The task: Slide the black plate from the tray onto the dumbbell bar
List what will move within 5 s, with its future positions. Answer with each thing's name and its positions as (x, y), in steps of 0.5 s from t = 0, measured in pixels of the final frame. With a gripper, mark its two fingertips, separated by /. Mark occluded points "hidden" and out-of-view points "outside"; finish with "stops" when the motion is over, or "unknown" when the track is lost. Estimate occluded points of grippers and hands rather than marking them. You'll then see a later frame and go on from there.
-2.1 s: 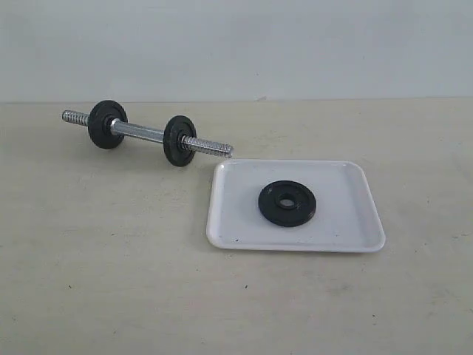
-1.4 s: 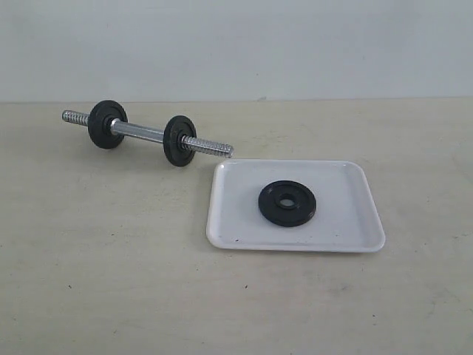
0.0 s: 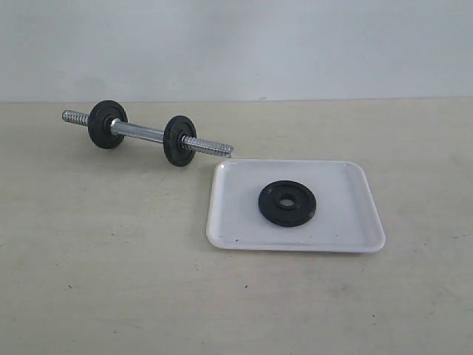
robot's left gripper: outside outside outside outside outside (76, 57)/(78, 60) (121, 104)/(122, 107) (136, 114)/(136, 148) (150, 102)/(149, 133) (157, 109)/(156, 137) (159, 115)/(159, 141)
robot's right gripper: outside outside outside (459, 83)/(459, 83) (422, 118)/(422, 118) (402, 147)/(402, 147) (399, 146)/(399, 146) (399, 144)/(399, 144) (400, 143)/(400, 143) (399, 140)/(399, 140) (398, 138)/(398, 138)

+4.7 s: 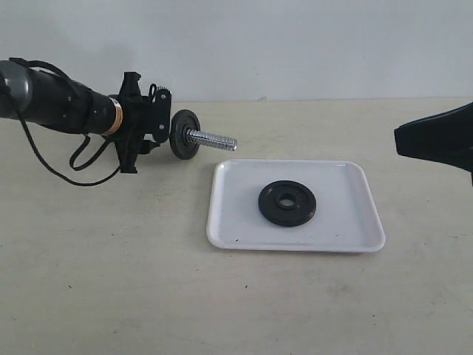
dumbbell bar with plates: (149, 129) (147, 129) (145, 128) (140, 132) (117, 162) (91, 167) (98, 192) (107, 200) (108, 191) (108, 187) (108, 187)
robot's left gripper: (162, 119)/(161, 146) (161, 122)/(161, 138) (154, 121)/(158, 133) (149, 134)/(154, 145) (127, 155)/(136, 166) (92, 156)/(103, 168) (94, 191)/(105, 203) (125, 190)/(136, 203) (115, 175)/(128, 187) stops
robot's right gripper: (399, 140)/(399, 140) (398, 137)/(398, 137) (398, 137)/(398, 137) (398, 136)/(398, 136) (398, 136)/(398, 136) (393, 145)/(393, 145) (392, 148)/(392, 148) (405, 138)/(405, 138) (378, 167)/(378, 167) (345, 160)/(345, 160) (315, 174)/(317, 173)

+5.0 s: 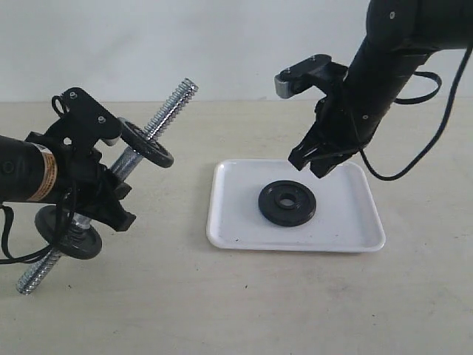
dumbbell bar with plates: (108, 187) (107, 183) (107, 183) (107, 183) (106, 178) (106, 173) stops
black weight plate: (287, 203) (287, 203) (287, 203) (287, 203) (287, 203) (287, 203) (286, 204) (284, 206) (284, 206) (289, 191) (294, 171)
robot's left gripper: (115, 175)/(128, 187) (114, 172)/(127, 183) (114, 172)/(127, 183) (114, 172)/(127, 183) (111, 160)/(124, 172) stops
robot's right gripper: (315, 174)/(317, 173) (282, 185)/(308, 168) (270, 188)/(297, 167) (257, 193)/(305, 160) (262, 222)/(307, 190) (257, 216)/(303, 184) (257, 225)/(302, 193) (258, 225)/(302, 194) (261, 224)/(301, 197) (263, 225)/(301, 196) (270, 187)/(308, 155)

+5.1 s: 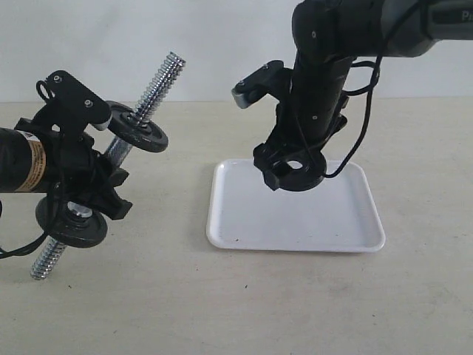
dumbbell bar with plates: (106, 172) (106, 172) (106, 181) (120, 182) (130, 184) (137, 186) (137, 197) (131, 200) (131, 200) (132, 200) (135, 201)
black weight plate: (296, 167) (290, 143) (268, 141) (275, 106) (272, 85) (263, 73) (258, 66) (262, 72) (262, 82) (257, 86) (250, 96)
robot's left gripper: (111, 160)/(124, 172) (111, 160)/(125, 172) (112, 168)/(126, 179) (125, 169)/(138, 181) (136, 170)/(148, 183) (149, 174)/(160, 187) (149, 186)/(158, 200) (143, 187)/(153, 201) (143, 187)/(153, 201) (145, 187)/(154, 202) (149, 188)/(158, 203)
robot's right gripper: (273, 183)/(311, 150) (263, 159)/(301, 125) (244, 153)/(281, 130) (256, 106)/(285, 101) (249, 81)/(277, 84) (242, 69)/(271, 76) (237, 59)/(266, 71) (240, 65)/(271, 78) (240, 74)/(271, 89) (239, 77)/(270, 92) (228, 83)/(260, 97)

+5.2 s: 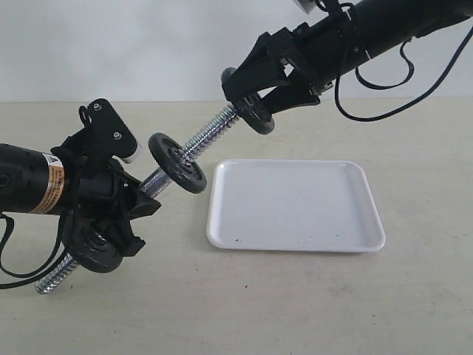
dumbbell bar with plates: (137, 202) (137, 200) (137, 198) (137, 197) (139, 195) (141, 193) (142, 191) (142, 191) (138, 192) (125, 195) (118, 195)
black weight plate: (248, 101) (243, 100) (238, 99) (234, 98) (219, 110) (205, 123) (194, 133) (194, 133) (189, 136) (174, 146) (164, 143)
robot's left gripper: (149, 188)/(158, 203) (149, 189)/(159, 203) (151, 189)/(160, 203) (147, 182)/(158, 196) (150, 178)/(160, 191) (151, 177)/(161, 191) (151, 177)/(161, 190) (150, 177)/(161, 190) (149, 177)/(159, 190) (140, 178)/(151, 191) (128, 177)/(141, 189)
robot's right gripper: (226, 93)/(257, 108) (224, 92)/(255, 108) (214, 93)/(245, 108) (211, 88)/(243, 105) (197, 94)/(232, 109) (193, 98)/(228, 112) (169, 128)/(204, 138) (169, 127)/(204, 139) (164, 122)/(205, 140) (161, 115)/(204, 136) (168, 127)/(212, 145)

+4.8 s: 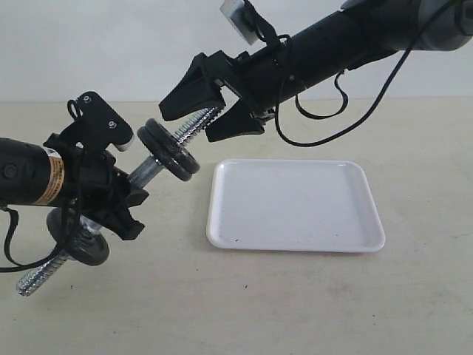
dumbbell bar with plates: (123, 195) (109, 195) (108, 201) (107, 207) (117, 208) (128, 209) (138, 205) (148, 201) (156, 198) (160, 194) (164, 194)
black weight plate: (172, 146) (152, 139) (141, 141) (131, 143) (141, 153) (150, 161) (159, 158) (167, 155) (174, 153) (177, 151) (182, 151)
robot's left gripper: (135, 178)/(146, 190) (118, 178)/(133, 187) (110, 183)/(126, 187) (113, 190)/(129, 192) (124, 186)/(140, 187) (134, 199)/(150, 199) (142, 192)/(157, 191) (153, 190)/(168, 188) (166, 189)/(180, 186) (169, 181)/(183, 179) (177, 184)/(191, 182)
robot's right gripper: (160, 114)/(204, 137) (193, 159)/(238, 165) (239, 181)/(239, 181) (270, 192)/(270, 192) (310, 166)/(310, 166) (316, 133)/(316, 133) stops

